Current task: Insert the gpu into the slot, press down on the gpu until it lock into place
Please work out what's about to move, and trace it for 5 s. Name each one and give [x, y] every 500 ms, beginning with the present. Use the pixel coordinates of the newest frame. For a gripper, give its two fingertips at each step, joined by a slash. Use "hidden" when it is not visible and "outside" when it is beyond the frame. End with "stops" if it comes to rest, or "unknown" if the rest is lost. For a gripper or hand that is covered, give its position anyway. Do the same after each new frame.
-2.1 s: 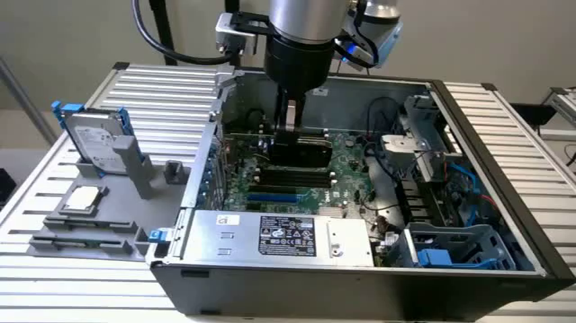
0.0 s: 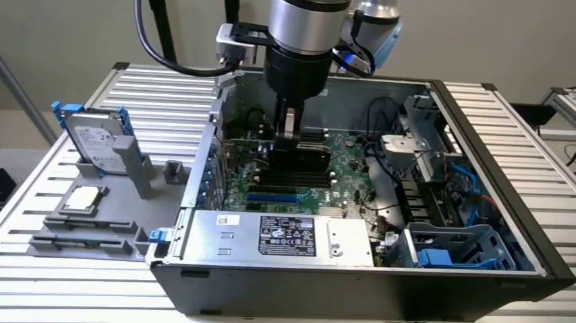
graphics card with black heatsink: [281, 156] [279, 160] [276, 164] [275, 168] [274, 172] [273, 175] [272, 178] [271, 181] stops
gripper: [279, 145]/[279, 153] [279, 149]/[278, 157] [277, 153]/[277, 160] [274, 157]/[274, 164] [274, 162]/[273, 170] [273, 167]/[273, 175] [273, 170]/[272, 178] stops

